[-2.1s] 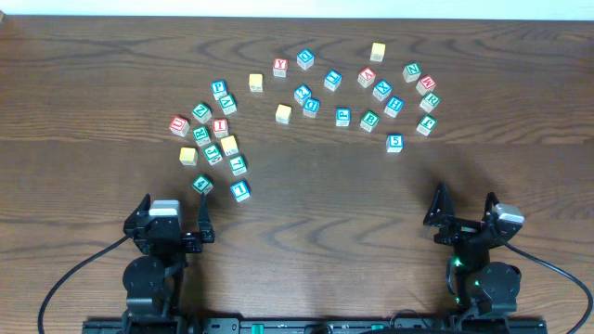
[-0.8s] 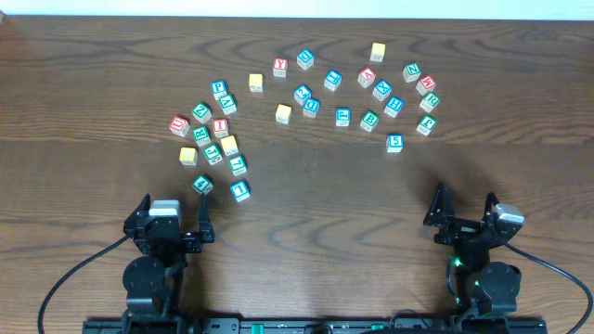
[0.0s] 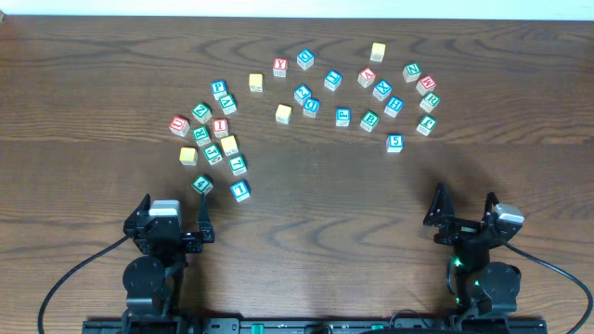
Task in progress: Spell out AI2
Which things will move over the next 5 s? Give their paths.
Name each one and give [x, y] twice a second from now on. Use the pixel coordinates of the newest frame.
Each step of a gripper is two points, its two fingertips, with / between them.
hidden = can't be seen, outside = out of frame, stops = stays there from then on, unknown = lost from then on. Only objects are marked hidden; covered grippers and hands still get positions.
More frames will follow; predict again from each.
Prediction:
robot's left gripper: [152, 196]/[202, 195] [152, 196]/[202, 195] [156, 197]/[203, 194] [153, 183]/[202, 180] [159, 159]/[209, 160] [154, 145]/[207, 146] [165, 135]/[216, 135] [166, 132]/[218, 132] [174, 131]/[222, 127] [162, 146]/[212, 137] [160, 148]/[210, 140]
robot's right gripper: [442, 184]/[487, 192] [442, 184]/[487, 192] [442, 184]/[487, 192] [442, 184]/[487, 192] [442, 184]/[487, 192] [442, 184]/[487, 192] [442, 184]/[487, 192] [442, 184]/[487, 192] [442, 184]/[487, 192] [442, 184]/[487, 192] [427, 185]/[475, 184]

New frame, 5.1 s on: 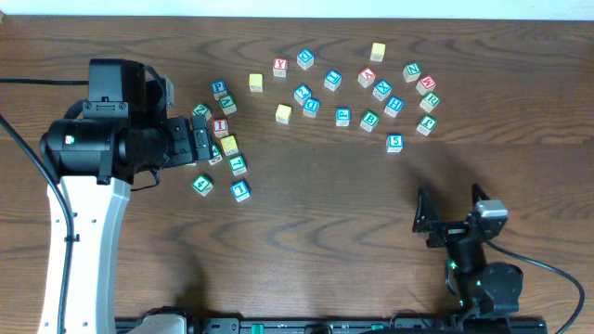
robot's right gripper: [421, 188]/[469, 184] [421, 157]/[474, 148] [413, 122]/[463, 113] [402, 92]/[449, 78] [382, 70]/[427, 47] [353, 45]/[381, 28] [347, 72]/[365, 61] [354, 75]/[377, 63] [353, 78]/[375, 66] [356, 76]/[375, 66] [358, 77]/[373, 70]

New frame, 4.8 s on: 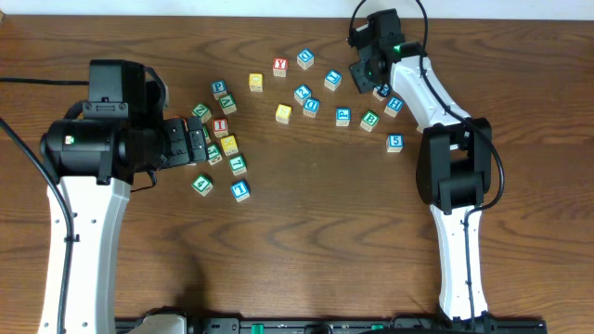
robot's right gripper: [357, 77]/[374, 69] [360, 76]/[373, 72] [364, 76]/[373, 74] [367, 69]/[375, 67] [383, 48]/[392, 47] [375, 99]/[385, 98] [323, 121]/[332, 120] [289, 161]/[297, 159] [287, 170]/[295, 168] [288, 162]/[297, 160] [290, 160]/[301, 157]

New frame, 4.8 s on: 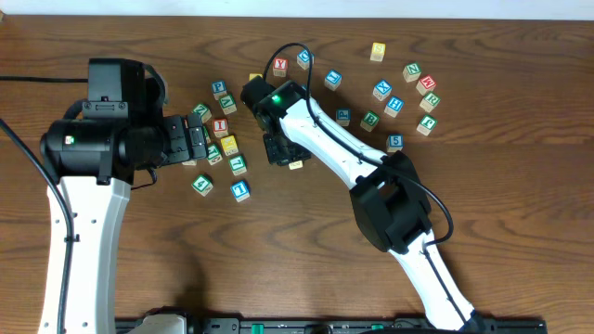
robot's left gripper: [151, 146]/[202, 137] [151, 146]/[202, 137] [151, 146]/[202, 137] [151, 146]/[202, 137] [152, 132]/[203, 120] [154, 117]/[204, 102] [185, 115]/[220, 106] [193, 118]/[225, 110] [206, 122]/[235, 116] [212, 117]/[235, 113] [213, 122]/[235, 118]
robot's right gripper: [291, 160]/[299, 158] [290, 160]/[303, 157] [298, 146]/[312, 144] [347, 96]/[366, 96] [357, 96]/[380, 96] [355, 97]/[383, 96] [355, 97]/[384, 97] [380, 89]/[411, 91] [388, 89]/[423, 93] stops

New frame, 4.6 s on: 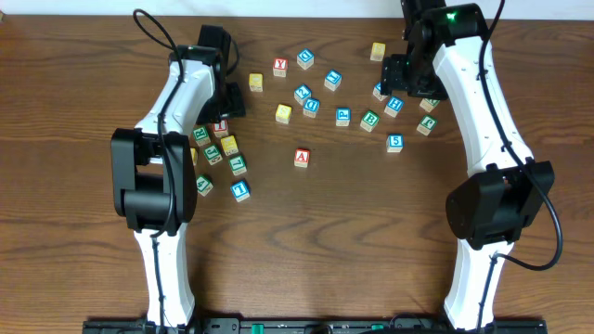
robot's left gripper: [212, 120]/[236, 115] [213, 125]/[235, 120] [216, 128]/[232, 125] [218, 127]/[229, 125] [218, 124]/[227, 122] [217, 109]/[228, 107] [285, 131]/[296, 131] [309, 145]/[320, 147] [311, 147]/[321, 149] [309, 161]/[319, 163] [310, 155]/[320, 158]
robot's right gripper: [388, 91]/[424, 95] [387, 92]/[424, 95] [387, 92]/[425, 95] [386, 90]/[426, 94] [386, 90]/[426, 94] [386, 88]/[424, 91] [418, 78]/[456, 87] [434, 82]/[473, 92] stops

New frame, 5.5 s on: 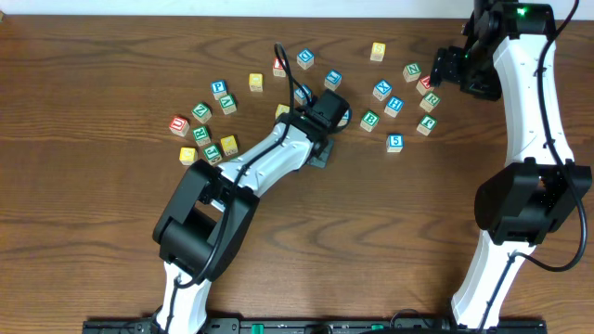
robot's left gripper: [300, 145]/[310, 148] [295, 137]/[304, 140] [295, 139]/[305, 141] [295, 143]/[306, 144] [291, 140]/[314, 141] [273, 124]/[300, 125] [198, 131]/[227, 126] [150, 146]/[179, 136] [133, 151]/[162, 138] stops
robot's right gripper: [433, 83]/[472, 94] [433, 84]/[472, 94] [433, 84]/[472, 94] [433, 84]/[472, 94] [433, 84]/[472, 94] [433, 84]/[472, 94] [410, 83]/[449, 89] [347, 86]/[380, 81] [297, 70]/[328, 57] [286, 86]/[310, 75] [291, 97]/[312, 86]

